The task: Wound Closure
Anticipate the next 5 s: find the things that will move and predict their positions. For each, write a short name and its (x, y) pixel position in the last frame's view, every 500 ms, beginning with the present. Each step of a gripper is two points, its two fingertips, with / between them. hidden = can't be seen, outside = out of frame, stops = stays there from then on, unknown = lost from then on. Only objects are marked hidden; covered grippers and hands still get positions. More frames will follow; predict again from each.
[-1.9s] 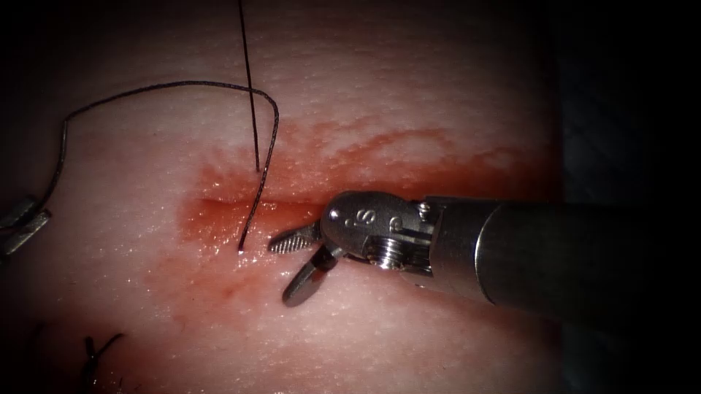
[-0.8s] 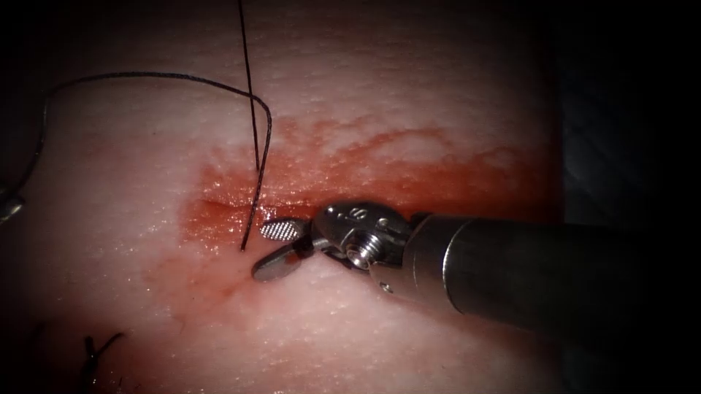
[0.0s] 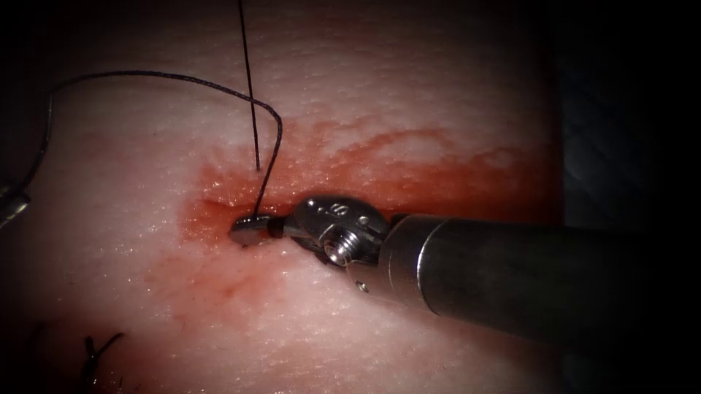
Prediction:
black suture thread: (172, 124) (185, 127) (181, 155) (164, 188) (161, 197) (181, 180) (183, 172) (175, 175) (175, 176) (171, 186) (165, 206)
left gripper: (15, 187)/(28, 201) (44, 164)/(61, 182) (47, 168)/(63, 186) (20, 187)/(35, 202) (8, 183)/(21, 198) outside outside outside outside outside outside
right gripper: (231, 229)/(230, 235) (227, 262)/(226, 269) (193, 330)/(192, 337) (161, 379)/(160, 386) outside outside (312, 240)/(323, 301) (290, 226)/(299, 284) (238, 227)/(241, 259) (220, 274)/(220, 280) (206, 352)/(206, 354)

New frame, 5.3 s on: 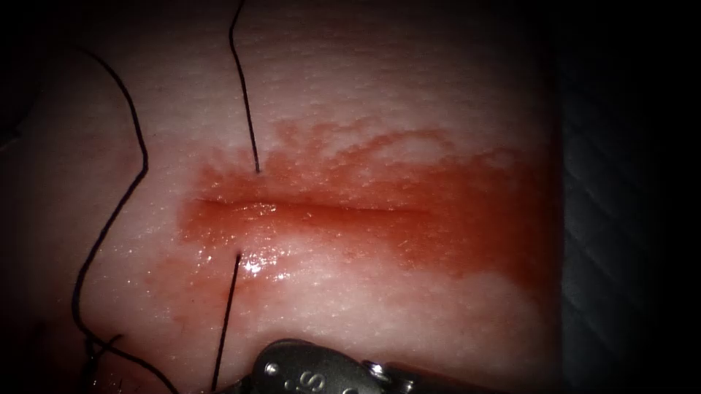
black suture thread: (162, 217) (165, 213) (188, 204) (168, 217) (156, 223) (159, 221) (162, 219) (161, 218) (164, 216) (159, 220) (157, 224)
left gripper: (8, 120)/(19, 135) (40, 119)/(53, 134) (20, 122)/(32, 137) outside outside outside (13, 107)/(24, 123) (24, 111)/(36, 127) (39, 103)/(51, 118) outside outside
right gripper: (198, 393)/(198, 393) outside (222, 367)/(260, 393) (305, 327)/(341, 379) (325, 259)/(351, 321) (268, 228)/(286, 287) (229, 236)/(237, 264) (217, 253)/(219, 261) (213, 326)/(215, 334) (220, 384)/(223, 385) outside

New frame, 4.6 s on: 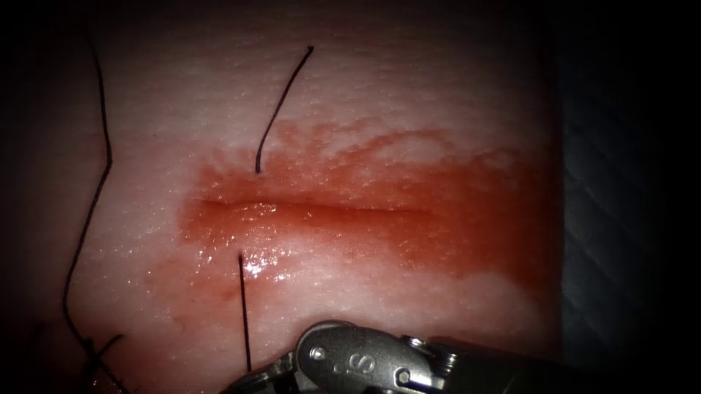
black suture thread: (158, 221) (157, 224) (157, 227) (159, 230) (170, 233) (177, 234) (180, 231) stops
left gripper: outside outside outside outside outside outside (24, 93)/(36, 107) (45, 103)/(56, 118) stops
right gripper: (222, 393)/(226, 393) outside outside outside outside (391, 334)/(438, 381) (383, 190)/(402, 236) (326, 91)/(318, 121) (303, 102)/(288, 128) (263, 96)/(242, 121) (255, 101)/(233, 123)

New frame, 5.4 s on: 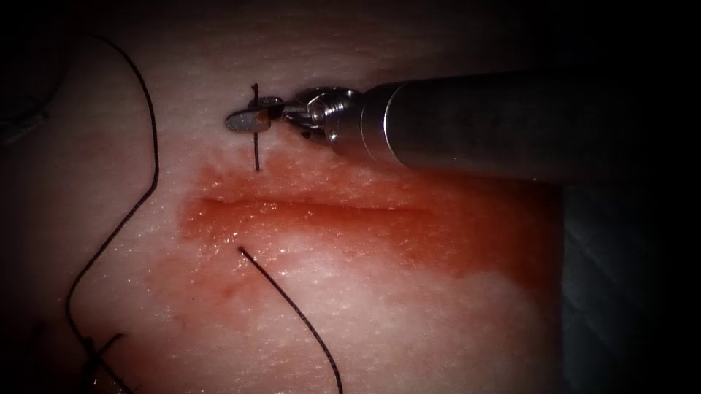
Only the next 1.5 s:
right gripper: (249, 105)/(226, 124) (229, 106)/(227, 111) (225, 107)/(223, 112) (223, 107)/(221, 113)

